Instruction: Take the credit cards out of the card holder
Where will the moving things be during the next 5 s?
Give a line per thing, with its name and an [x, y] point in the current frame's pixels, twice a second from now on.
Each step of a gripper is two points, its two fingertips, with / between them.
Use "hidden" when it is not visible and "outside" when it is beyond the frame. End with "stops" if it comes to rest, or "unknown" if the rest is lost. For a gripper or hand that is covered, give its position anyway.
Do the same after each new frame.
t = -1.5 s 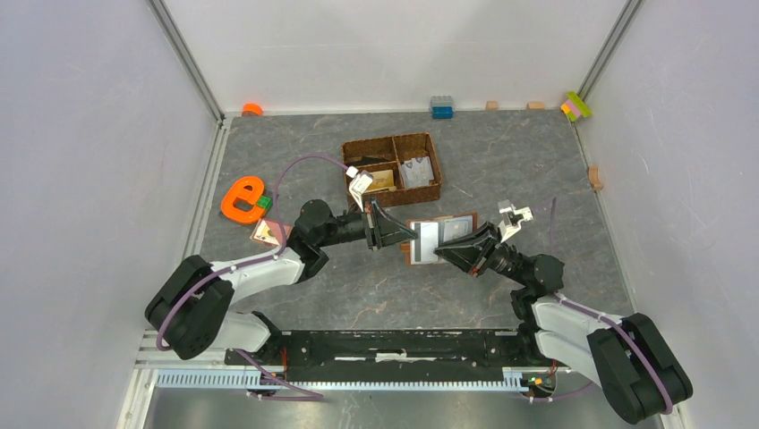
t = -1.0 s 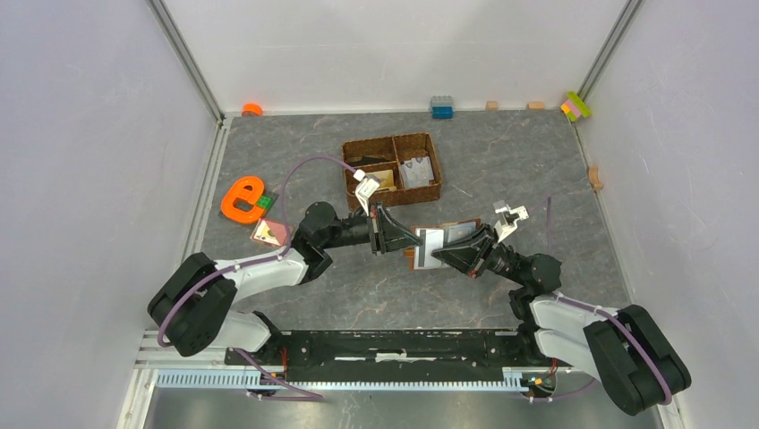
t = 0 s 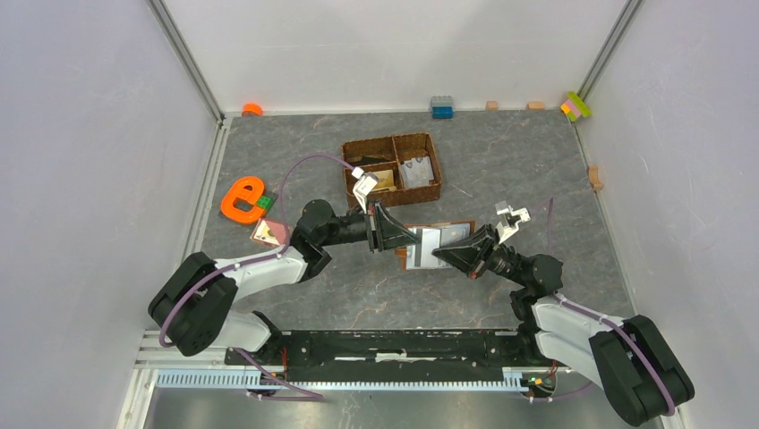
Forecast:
brown card holder: [439, 245] [442, 244] [441, 242] [443, 241] [445, 241] [446, 241] [443, 237] [430, 227] [404, 211] [369, 199] [353, 200]
white card with black stripe: [428, 248] [429, 247] [431, 244] [432, 243] [433, 242] [434, 242] [434, 239] [440, 232] [447, 224] [444, 209] [423, 173]
silver printed card: [454, 243] [459, 245] [458, 243] [459, 243] [461, 243] [462, 243] [460, 240] [447, 226] [418, 207] [379, 194] [361, 194]
robot's left gripper: [419, 237]/[419, 237] [417, 230]/[417, 231] [415, 230]/[415, 230] [414, 228]/[415, 232] [420, 239]/[421, 243] [422, 242]/[422, 242] [419, 237]/[419, 237] [414, 232]/[414, 232] [393, 216]/[393, 216] [360, 208]/[360, 208] [347, 210]/[347, 210]
robot's right gripper: [433, 248]/[433, 248] [435, 247]/[435, 247] [437, 245]/[437, 245] [438, 243]/[438, 243] [439, 243]/[439, 243] [439, 244]/[439, 242] [439, 242]/[439, 242] [447, 235]/[447, 235] [455, 229]/[455, 229] [452, 212]/[452, 212] [429, 172]/[429, 172]

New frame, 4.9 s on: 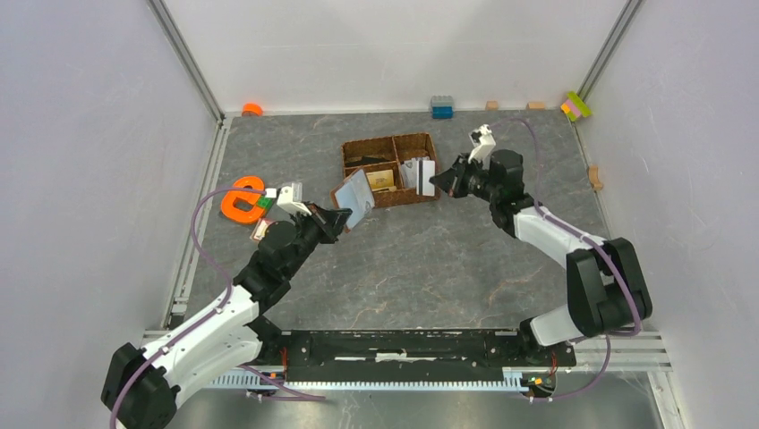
brown card holder: [353, 199] [352, 202] [352, 203] [352, 203] [358, 205] [387, 210] [413, 203] [420, 210] [424, 214] [427, 218] [429, 222]
white card with black stripe: [426, 178] [412, 158] [415, 169] stops
silver printed card: [362, 193] [361, 196] [361, 197] [361, 197] [366, 200] [399, 207] [426, 198] [436, 206] [438, 211] [441, 216] [442, 220]
robot's left gripper: [348, 209]/[348, 209] [347, 211]/[347, 211] [347, 212]/[347, 212] [347, 212]/[347, 212] [353, 214]/[353, 214] [382, 220]/[382, 220] [400, 212]/[400, 212] [407, 221]/[407, 221] [412, 228]/[412, 228] [387, 210]/[394, 211] [379, 212]/[388, 211]
robot's right gripper: [433, 179]/[433, 179] [416, 154]/[416, 154] [410, 166]/[410, 166] [408, 159]/[424, 159] [415, 211]/[440, 202] [430, 225]/[454, 215] [434, 227]/[453, 217] [441, 228]/[455, 215] [445, 229]/[449, 220] [445, 227]/[445, 226] [445, 227]/[445, 227]

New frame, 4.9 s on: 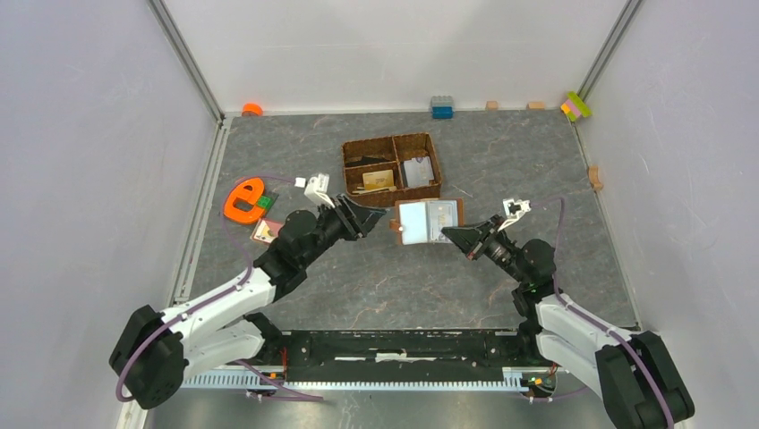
silver printed card: [442, 220] [438, 220] [436, 220] [436, 219] [433, 221] [432, 222] [431, 221] [425, 221] [428, 221] stops
robot's left gripper: [374, 211]/[384, 209] [416, 227]/[421, 230] [419, 226]/[423, 228] [423, 226]/[425, 227] [421, 226]/[424, 227] [421, 224]/[422, 225] [423, 225]/[423, 225] [415, 220]/[415, 220] [414, 221]/[414, 221] [412, 218]/[415, 219] [420, 220]/[420, 220]

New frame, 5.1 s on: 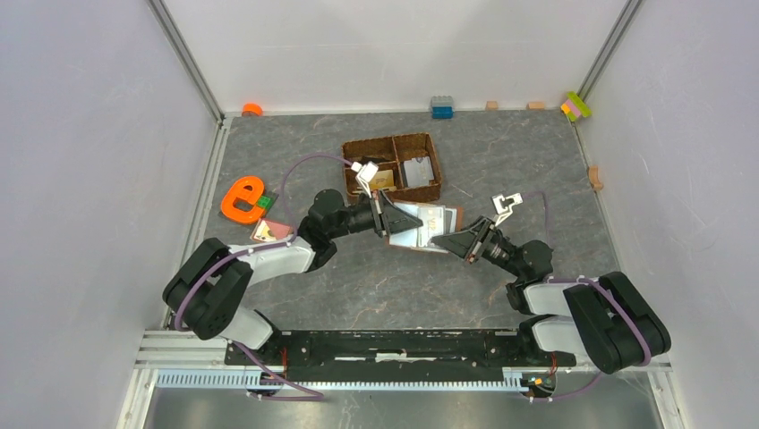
robot's left gripper: [422, 222]/[422, 222] [425, 226]/[425, 226] [425, 228]/[425, 228] [426, 229]/[429, 229] [420, 226]/[426, 227] [429, 232]/[432, 234] [432, 233]/[432, 233] [432, 236]/[432, 236] [432, 236]/[432, 236] [428, 231]/[428, 231] [427, 231]/[427, 231]
robot's right gripper: [433, 237]/[433, 236] [439, 234]/[439, 234] [444, 234]/[444, 234] [444, 234]/[444, 234] [446, 232]/[446, 232] [443, 234]/[443, 234] [440, 235]/[440, 234] [443, 234]/[443, 234] stops

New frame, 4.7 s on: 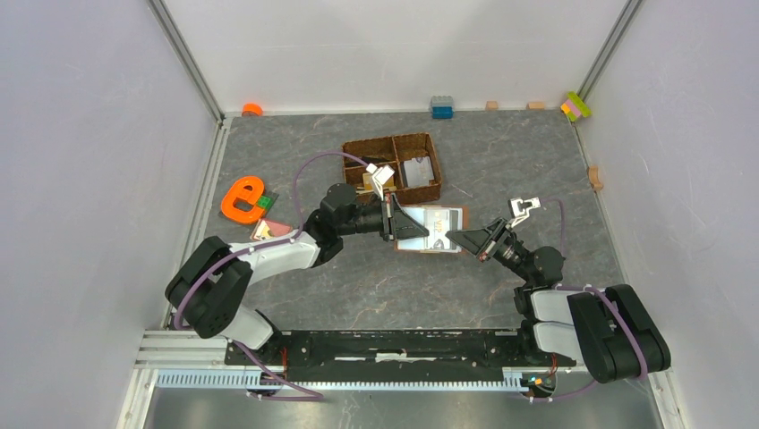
brown card holder: [431, 229] [431, 229] [429, 227] [427, 225] [428, 224] [429, 223] [430, 223] [431, 222] [427, 225] [418, 234] [409, 242]
silver printed card: [438, 229] [438, 229] [436, 227] [434, 225] [433, 224] [430, 223] [430, 222] [427, 222] [407, 212] [387, 203] [398, 210]
robot's left gripper: [428, 231]/[428, 231] [427, 231]/[427, 231] [426, 231]/[426, 231] [424, 226]/[424, 226] [421, 226]/[421, 226] [417, 222]/[417, 222] [421, 227]/[423, 227] [427, 230]/[427, 230] [395, 211]/[395, 211] [387, 210]/[387, 210] [397, 217]/[397, 217]
robot's right gripper: [448, 231]/[448, 231] [448, 231]/[448, 231] [448, 232]/[448, 232] [449, 230]/[449, 230] [449, 231]/[449, 231] [451, 229]/[451, 229] [451, 230]/[451, 230] [451, 230]/[451, 230] [452, 226]/[452, 226] [432, 238]/[433, 238] [432, 227]/[442, 225]

